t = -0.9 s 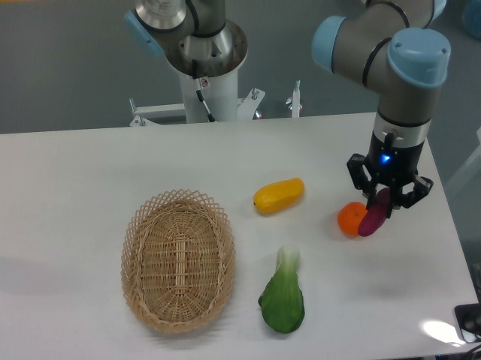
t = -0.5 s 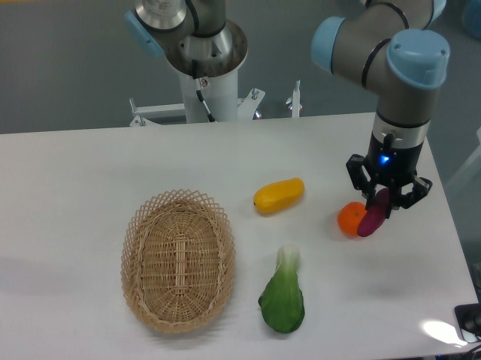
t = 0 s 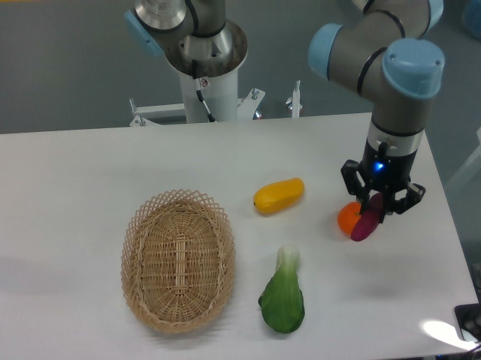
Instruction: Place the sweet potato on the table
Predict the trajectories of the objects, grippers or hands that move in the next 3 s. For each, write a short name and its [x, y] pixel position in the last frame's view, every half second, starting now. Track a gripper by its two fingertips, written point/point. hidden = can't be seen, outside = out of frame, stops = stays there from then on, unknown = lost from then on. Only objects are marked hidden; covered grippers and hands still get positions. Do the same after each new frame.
purple sweet potato: [368, 218] [356, 254] [345, 276] [338, 278] [352, 295] stops
gripper: [376, 215]/[369, 213] [359, 254]/[352, 252] [352, 277]/[346, 275] [346, 277]/[337, 272] [369, 285]/[329, 265] [410, 275]/[364, 256] [430, 204]/[384, 182]

